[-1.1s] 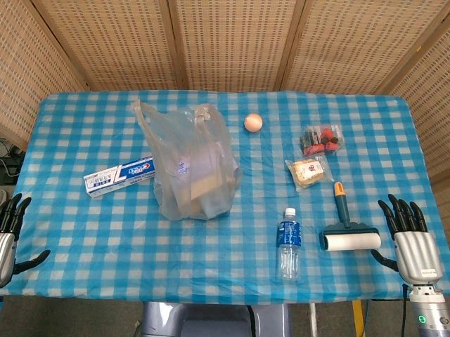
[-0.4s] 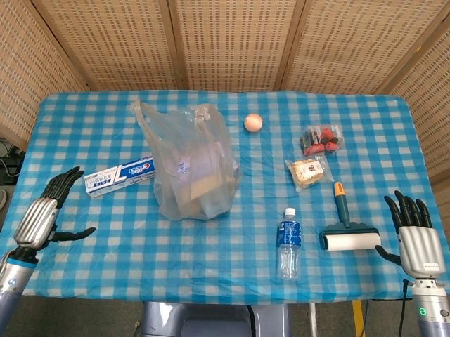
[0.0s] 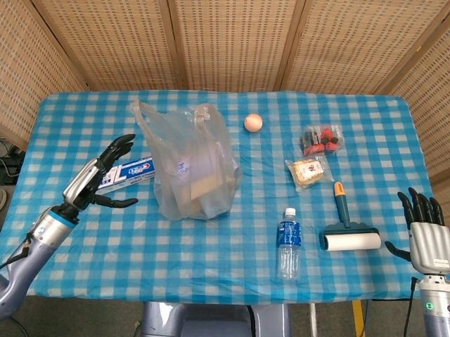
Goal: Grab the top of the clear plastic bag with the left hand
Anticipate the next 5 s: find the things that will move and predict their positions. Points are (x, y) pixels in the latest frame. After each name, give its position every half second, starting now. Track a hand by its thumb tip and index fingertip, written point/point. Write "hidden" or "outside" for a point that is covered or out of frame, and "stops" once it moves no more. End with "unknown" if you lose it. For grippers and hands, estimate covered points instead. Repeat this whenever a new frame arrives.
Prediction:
clear plastic bag with items: (194, 164) (194, 164) (195, 164) (198, 168) (202, 169) (207, 168) (211, 168) (210, 173) (206, 178) (203, 178) (202, 173)
left robot hand: (138, 200)/(135, 136) (159, 171)/(154, 114) (173, 172)/(174, 114) (203, 183)/(210, 124) (226, 185)/(233, 123) (234, 180)/(242, 121) (245, 175)/(253, 122) (260, 171)/(266, 145) (261, 180)/(258, 164) (250, 178)/(241, 154) (216, 160)/(216, 137)
right robot hand: (385, 242)/(399, 192) (391, 242)/(406, 192) (392, 241)/(407, 191) (392, 241)/(408, 191) (394, 239)/(412, 190) (395, 239)/(413, 190) (393, 239)/(410, 190) (392, 239)/(409, 190) (392, 240)/(409, 190) (391, 240)/(406, 190) (388, 241)/(403, 191)

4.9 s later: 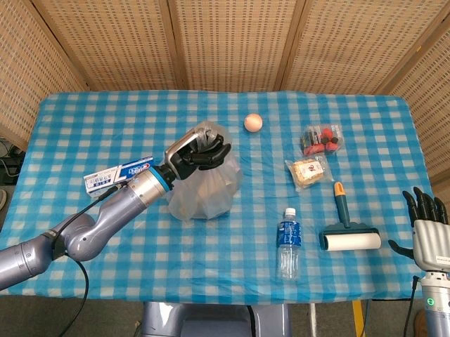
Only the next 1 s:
clear plastic bag with items: (203, 175) (196, 168) (188, 168)
left robot hand: (222, 161)/(221, 139) (192, 154)/(195, 131) (195, 145)/(202, 121)

